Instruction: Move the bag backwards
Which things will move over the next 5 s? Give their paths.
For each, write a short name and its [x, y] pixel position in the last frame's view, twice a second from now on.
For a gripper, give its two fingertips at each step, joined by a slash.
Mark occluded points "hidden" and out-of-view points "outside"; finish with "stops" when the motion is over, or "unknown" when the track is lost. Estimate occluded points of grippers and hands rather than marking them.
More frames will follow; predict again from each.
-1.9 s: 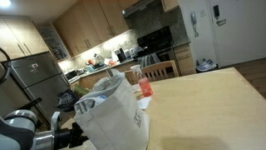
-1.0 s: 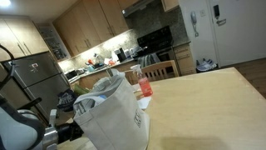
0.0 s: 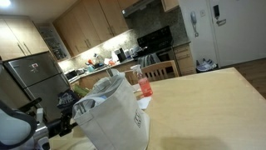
gripper: [79, 123]/[81, 111] [72, 113]/[70, 100] [69, 103]/[63, 91] [70, 94]/[61, 83] [70, 94]/[62, 83] [76, 106]/[71, 94] [79, 124]/[77, 111] [81, 125]/[78, 112] [72, 118]/[69, 106] [68, 103]/[63, 92] [72, 98]/[66, 88]

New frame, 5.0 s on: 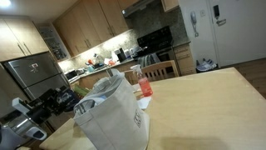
gripper: [72, 98]/[66, 88] [74, 104]/[69, 94] [87, 120]/[84, 110] [92, 129]/[92, 120] [90, 128]/[92, 120] [92, 127]/[94, 119] [77, 134]/[83, 127] [48, 145]/[58, 139] [58, 143]/[67, 138] [75, 143]/[84, 141] [74, 144]/[83, 142]

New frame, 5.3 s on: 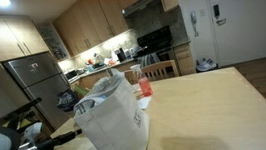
gripper: [72, 135]/[81, 133] [71, 112]/[78, 109] [80, 109]/[85, 108] [80, 110]/[85, 109] [82, 121]/[89, 121] [80, 125]/[87, 125] [92, 124]/[99, 127] [91, 125]/[98, 128] [91, 126]/[98, 129] [85, 128]/[92, 130] [81, 129]/[87, 130]

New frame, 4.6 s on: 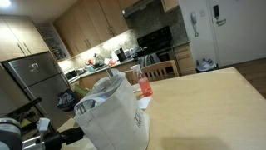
gripper: [83, 128]/[90, 130] [81, 131]/[87, 132] [82, 133]/[88, 134] [89, 131]/[92, 133] [93, 129]/[96, 133] [92, 130]/[95, 133] [90, 132]/[93, 133] [85, 131]/[91, 132] [89, 125]/[92, 128] [84, 121]/[90, 122] [77, 104]/[84, 105]

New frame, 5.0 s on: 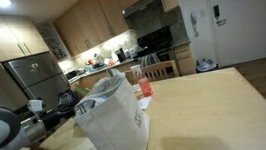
white canvas tote bag: [116, 116] [116, 116] [116, 116] [116, 116] [116, 116] [116, 116] [115, 117] [113, 117] [111, 118] [109, 112] [107, 107]
gripper: [77, 104]/[84, 105] [74, 92]/[80, 92] [78, 87]/[84, 87] [79, 91]/[85, 90] [81, 90]/[85, 90] [84, 88]/[88, 89] [89, 91]/[95, 92] [93, 89]/[96, 89] [94, 88]/[95, 88] [91, 83]/[92, 83] [89, 77]/[89, 77]

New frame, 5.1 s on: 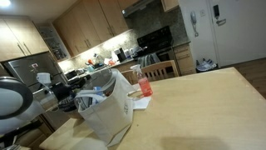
white canvas tote bag: [106, 106] [110, 106] [112, 106] [111, 107] [106, 109] [101, 111] [102, 114] [97, 122] [95, 126] stops
gripper: [89, 77]/[90, 77] [99, 75]/[99, 75] [104, 74]/[105, 74] [99, 75]/[101, 75] [71, 92]/[79, 94] [68, 95]/[78, 98] [78, 86]/[86, 88] [77, 82]/[86, 85] [68, 86]/[76, 86] [67, 97]/[75, 96] [69, 119]/[76, 120]

